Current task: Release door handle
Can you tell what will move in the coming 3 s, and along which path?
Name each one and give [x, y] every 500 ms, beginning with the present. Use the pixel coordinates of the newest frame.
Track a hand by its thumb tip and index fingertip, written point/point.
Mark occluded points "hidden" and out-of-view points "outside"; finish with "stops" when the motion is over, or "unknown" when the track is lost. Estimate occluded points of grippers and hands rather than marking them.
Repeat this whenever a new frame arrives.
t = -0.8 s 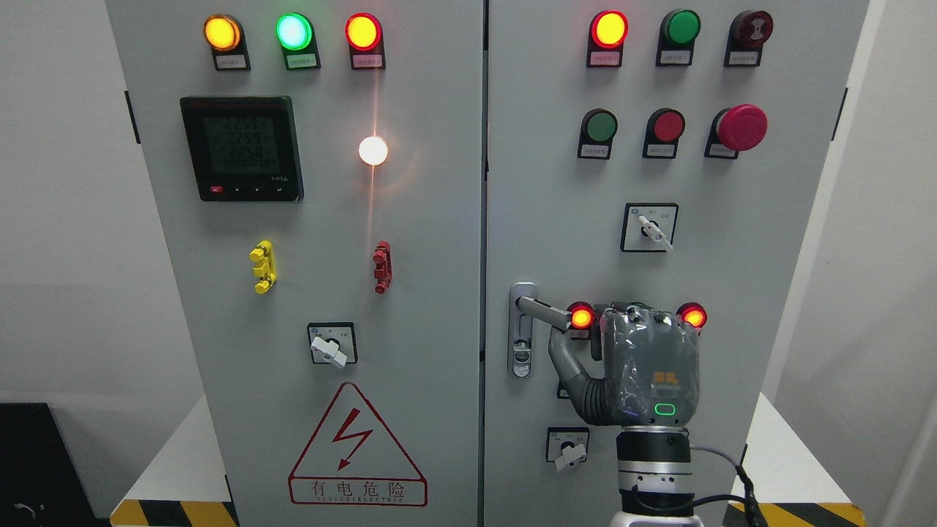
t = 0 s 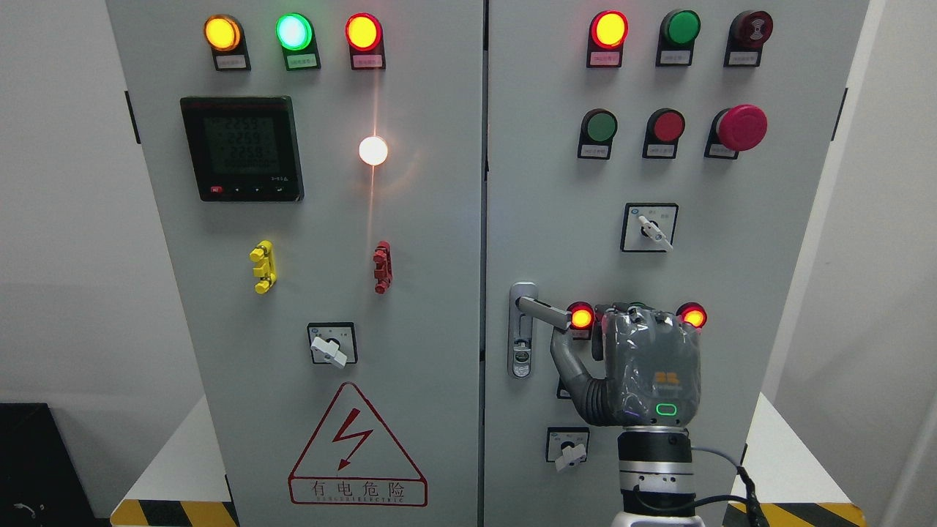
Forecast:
gray five-fingered robot hand: [559, 331]/[594, 313] [558, 331]/[593, 318] [556, 340]/[593, 327] [552, 358]/[591, 348] [553, 414]/[586, 398] [587, 458]/[610, 400] [635, 477]/[673, 388]

